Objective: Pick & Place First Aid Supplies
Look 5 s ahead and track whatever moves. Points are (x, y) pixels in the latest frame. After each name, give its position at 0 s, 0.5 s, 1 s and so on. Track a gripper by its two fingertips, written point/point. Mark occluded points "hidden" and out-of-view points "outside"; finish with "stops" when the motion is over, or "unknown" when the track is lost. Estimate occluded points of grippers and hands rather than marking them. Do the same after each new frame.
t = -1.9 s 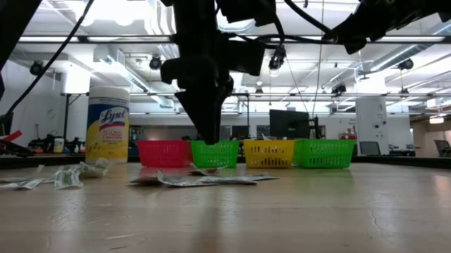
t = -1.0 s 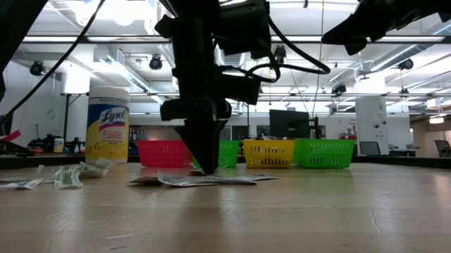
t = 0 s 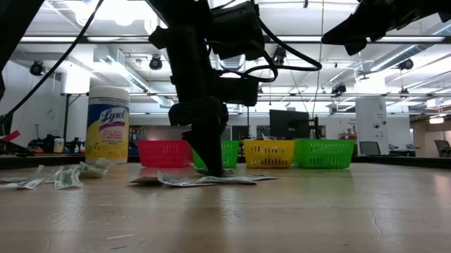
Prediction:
white and green bandage packet: (214, 172) (224, 119) (227, 67) (218, 76) (214, 84) (215, 104) (216, 125) (217, 145) hidden hidden hidden
robot's left gripper: (212, 173)/(212, 174) (227, 116)/(227, 116) (225, 61)/(225, 61) (218, 69)/(218, 69) (214, 76)/(214, 76) (222, 110)/(222, 110) (222, 135)/(222, 135) (220, 142)/(220, 142) (216, 146)/(219, 146) (215, 136)/(226, 135) (224, 98)/(234, 96)

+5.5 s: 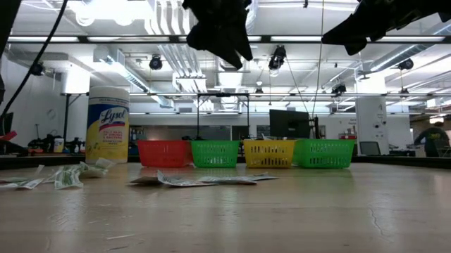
robot's left gripper: (234, 62)/(243, 56) (220, 75)/(228, 68) (196, 102)/(205, 96) (171, 129)/(178, 125) (164, 132)/(170, 126) (167, 132)/(172, 126) (164, 148)/(171, 145) (164, 156)/(173, 154) (166, 151)/(178, 146) (169, 160)/(181, 156) (171, 161)/(183, 158)

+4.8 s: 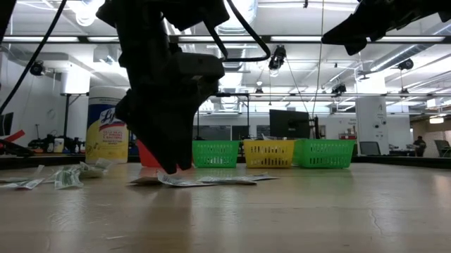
white and green bandage packet: (150, 180) (149, 176) (149, 166) (148, 167) (153, 169) (163, 171) (174, 171) stops
robot's left gripper: (171, 160)/(183, 156) (165, 173)/(176, 172) (165, 178)/(171, 178) (167, 168)/(169, 168) (169, 166)/(173, 166) (174, 164)/(181, 167) (185, 147)/(192, 147) (170, 145)/(175, 145) (181, 139)/(189, 140) (174, 139)/(171, 144) (191, 139)/(178, 142)

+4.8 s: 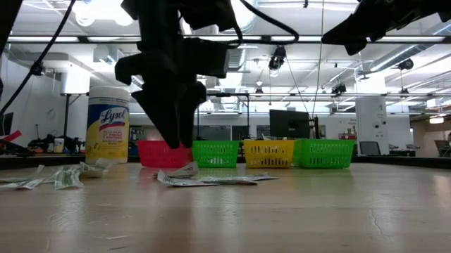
white and green bandage packet: (176, 171) (176, 171) (176, 171) (176, 171) (178, 165) (196, 132) (222, 98) (224, 97) (221, 110) (213, 134) (212, 139)
robot's left gripper: (185, 138)/(174, 140) (196, 144)/(184, 143) (194, 155)/(183, 156) (187, 168)/(177, 170) (184, 168)/(182, 168) (202, 134)/(202, 134) (236, 75)/(236, 75) (231, 78)/(232, 78) (224, 103)/(224, 103) (218, 123)/(218, 123) (214, 130)/(214, 130)

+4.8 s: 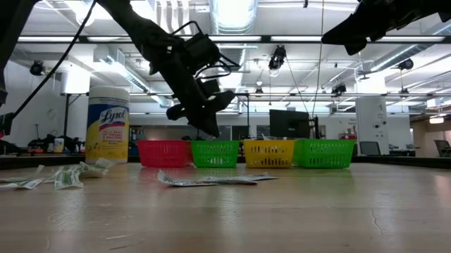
robot's left gripper: (216, 129)/(216, 129) (215, 134)/(215, 134) (216, 135)/(222, 134) (225, 112)/(231, 110) (221, 92)/(226, 88) (224, 63)/(223, 54) (247, 84)/(247, 75) (254, 128)/(256, 126) (255, 144)/(257, 145) (256, 153)/(259, 154) (251, 176)/(254, 180)

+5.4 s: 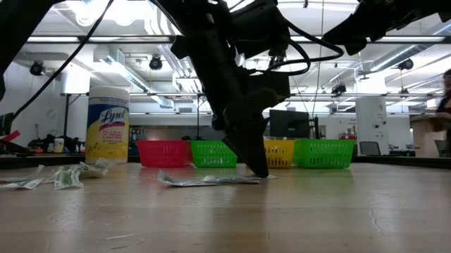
white and green bandage packet: (254, 176) (252, 175) (251, 152) (249, 130) (227, 79) (216, 76) (214, 83) (210, 108) (207, 137) hidden hidden
robot's left gripper: (249, 179)/(251, 181) (250, 180)/(250, 180) (264, 157)/(264, 157) (255, 132)/(255, 132) (229, 70)/(229, 70) (220, 68)/(220, 68) (215, 75)/(215, 75) (216, 104)/(216, 104) (209, 136)/(209, 136) (212, 141)/(212, 141) (211, 137)/(220, 136)

